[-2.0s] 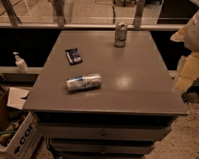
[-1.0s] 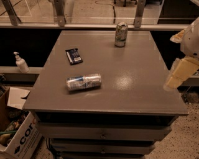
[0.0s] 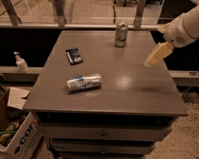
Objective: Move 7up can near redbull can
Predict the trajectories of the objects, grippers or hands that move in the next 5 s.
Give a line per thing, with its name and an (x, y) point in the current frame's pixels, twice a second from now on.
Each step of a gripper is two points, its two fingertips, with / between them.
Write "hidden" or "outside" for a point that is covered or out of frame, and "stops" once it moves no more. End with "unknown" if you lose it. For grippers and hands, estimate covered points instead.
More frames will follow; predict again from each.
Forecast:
robot gripper: (146, 65)/(159, 29) (139, 58)/(153, 29) (139, 57)/(153, 29) (134, 58)/(150, 35) (127, 55)/(145, 39) (121, 51)/(140, 39) (117, 45)/(134, 34) (112, 41)/(126, 29) (111, 38)/(120, 29) (112, 35)/(117, 29) (115, 33)/(120, 27)

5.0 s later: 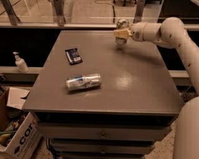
silver and green 7up can: (122, 32) (125, 35) (126, 40) (124, 46) (123, 51) (122, 55) (121, 62) (116, 69) (111, 73) stops
robot gripper: (115, 33)/(120, 27) (118, 36)/(122, 29) (118, 43)/(122, 35) (116, 48)/(120, 40) (115, 53)/(119, 44) (115, 58)/(118, 49) (113, 66)/(117, 56) (108, 74)/(111, 63) (103, 79)/(107, 66) stops

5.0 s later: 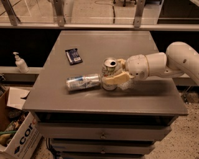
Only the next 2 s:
robot gripper: (103, 80)/(106, 67) (102, 82)/(105, 66) (109, 83)/(110, 62) (120, 85)/(118, 56) (131, 86)/(126, 49)

